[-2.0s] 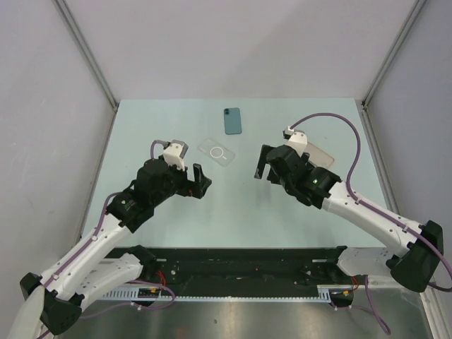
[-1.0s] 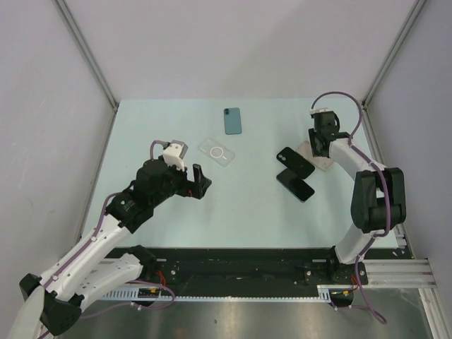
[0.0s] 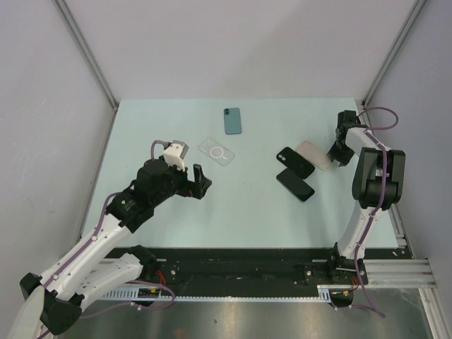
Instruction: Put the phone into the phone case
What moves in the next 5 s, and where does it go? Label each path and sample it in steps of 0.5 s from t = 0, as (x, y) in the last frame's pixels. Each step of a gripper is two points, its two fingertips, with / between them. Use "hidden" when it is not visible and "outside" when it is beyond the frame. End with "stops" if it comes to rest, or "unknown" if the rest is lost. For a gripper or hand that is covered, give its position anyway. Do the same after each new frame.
beige phone case: (315, 155) (315, 155) (303, 162) (269, 180) (247, 201) (242, 209) stops
black phone case with camera cutout: (295, 162) (295, 162) (295, 162) (295, 162) (295, 162) (295, 162) (295, 162) (295, 162) (295, 162) (292, 160) (286, 155)
robot's left gripper: (188, 174)/(210, 181) (187, 175)/(209, 181) (180, 172)/(203, 179) (175, 172)/(198, 179) (173, 173)/(197, 179) stops
robot's right gripper: (334, 162)/(341, 165) (333, 164)/(338, 167) (342, 146)/(342, 146) (275, 152)/(275, 152) (244, 182)/(244, 182) (235, 189)/(235, 185) (275, 153)/(277, 152) (306, 170)/(306, 170) (311, 182)/(311, 182) (304, 177)/(304, 177) (292, 173)/(292, 173)

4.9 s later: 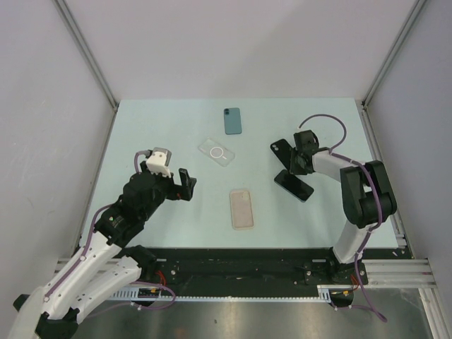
black-screen phone: (294, 186) (290, 189) (290, 198) (290, 201) (290, 201) (290, 201) (290, 201) (290, 201) (275, 199) (256, 201) (241, 206)
robot's left gripper: (170, 173)/(194, 178) (170, 174)/(195, 178) (171, 173)/(195, 179) (173, 174)/(196, 180) (174, 174)/(197, 181) (174, 175)/(198, 181) (174, 175)/(198, 181) (183, 182)/(204, 185) (197, 198)/(216, 199) (210, 206)/(225, 205) (213, 207)/(227, 206)
robot's right gripper: (294, 173)/(294, 173) (277, 177)/(277, 177) (275, 195)/(275, 195) (279, 183)/(301, 192) (292, 186)/(308, 200) (291, 187)/(305, 201) (289, 189)/(303, 203) (288, 190)/(302, 201) (266, 191)/(283, 196) (249, 196)/(264, 199) (231, 200)/(245, 203)

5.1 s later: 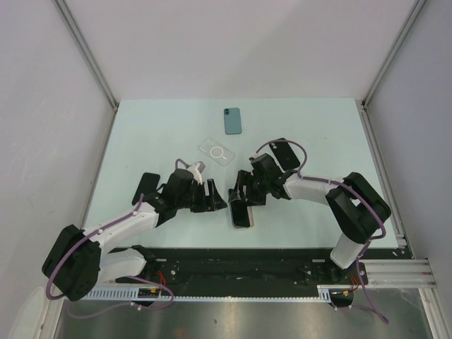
robot's left gripper: (212, 206)/(226, 204) (211, 206)/(226, 205) (211, 207)/(227, 205) (212, 207)/(228, 206) (218, 203)/(231, 202) (227, 206)/(236, 205) (237, 209)/(241, 209) (233, 210)/(243, 209) (236, 212)/(241, 211) stops
robot's right gripper: (230, 201)/(245, 204) (233, 200)/(248, 203) (234, 200)/(250, 203) (235, 200)/(252, 203) (242, 197)/(258, 200) (243, 198)/(256, 201) (248, 203)/(255, 204) (248, 203)/(256, 205) (248, 208)/(257, 211) (246, 209)/(252, 213) (249, 212)/(250, 212)

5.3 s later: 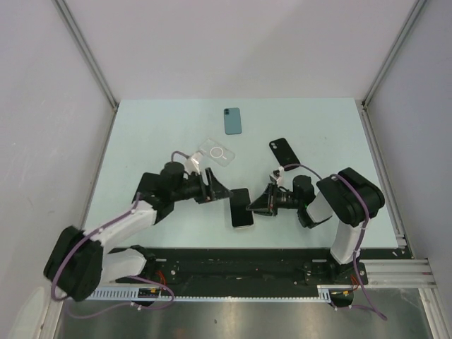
beige phone case: (241, 208) (235, 198) (231, 198) (228, 201) (227, 196) (227, 190) (227, 191) (227, 192) (225, 198) (227, 203) (228, 209)
black-screen phone: (241, 208) (235, 198) (231, 198) (228, 201) (227, 196) (227, 190) (227, 190) (227, 192) (225, 197) (227, 203) (228, 208)
robot's left gripper: (223, 196)/(233, 194) (213, 186)/(219, 186) (218, 187)/(220, 186) (219, 186)/(219, 186) (215, 193)/(219, 190) (218, 206)/(221, 203) (221, 206)/(221, 205) (219, 210)/(221, 206) (219, 205)/(224, 201) (215, 207)/(222, 203) (211, 204)/(218, 199)
robot's right gripper: (246, 208)/(246, 208) (242, 193)/(242, 193) (234, 199)/(234, 200) (233, 200)/(233, 201) (233, 196)/(232, 197) (233, 190)/(233, 191) (232, 190)/(232, 192) (232, 192)/(232, 194) (230, 197)/(230, 198) (232, 203)/(233, 204) (232, 209)/(232, 210)

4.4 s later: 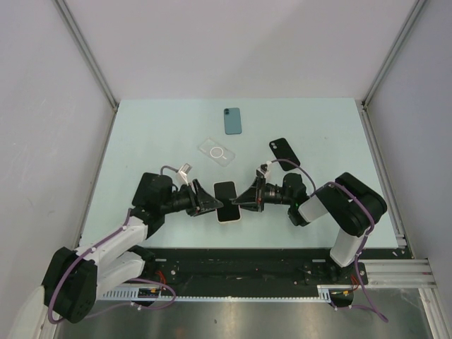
beige phone case: (227, 202) (228, 208) (234, 203) (245, 205) stops
black-screen phone: (227, 202) (228, 207) (234, 203) (245, 205) stops
black-screen phone: (146, 190) (146, 190) (146, 190) hidden hidden (146, 190) (146, 190) (146, 190) (167, 194) (183, 198) (184, 198)
robot's left gripper: (217, 207)/(222, 203) (211, 204)/(218, 200) (198, 201)/(213, 194) (190, 200)/(207, 194) (183, 201)/(200, 192) (143, 192)/(157, 174) (121, 179)/(136, 162) (134, 187)/(149, 171) (163, 180)/(178, 168) (185, 184)/(201, 175) (194, 180)/(210, 171)
robot's right gripper: (232, 201)/(232, 203) (232, 208)/(232, 209) (239, 204)/(240, 204) (250, 206)/(251, 207) (251, 204)/(256, 207) (256, 194)/(271, 198) (262, 188)/(276, 191) (263, 188)/(275, 191) (264, 189)/(277, 192) (265, 189)/(278, 193) (267, 191)/(280, 194)

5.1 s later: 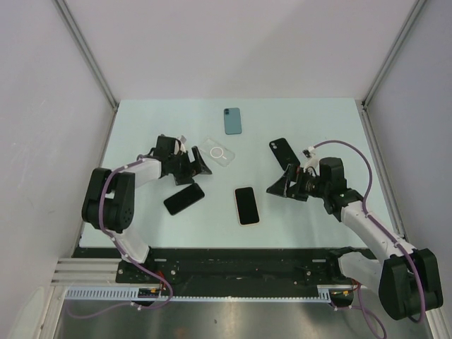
black-screen phone: (184, 198) (181, 207) stops
clear phone case with white ring: (217, 152) (217, 152) (217, 152) (217, 152) (218, 148) (217, 171) (212, 182) (209, 185) (209, 187) (210, 187) (212, 190)
robot's left gripper: (194, 181)/(211, 173) (200, 197)/(215, 190) (179, 194)/(198, 183) (162, 203)/(179, 186) (160, 209)/(175, 190) (163, 214)/(177, 194) (166, 220)/(178, 200) (167, 219)/(179, 200) stops
robot's right gripper: (268, 190)/(281, 193) (263, 163)/(275, 167) (238, 148)/(248, 148) (232, 150)/(241, 148) (232, 155)/(232, 155) (234, 180)/(234, 180) (227, 190)/(227, 190) (224, 194)/(224, 194) (224, 195)/(225, 195) (223, 198)/(227, 197) (224, 200)/(230, 198)

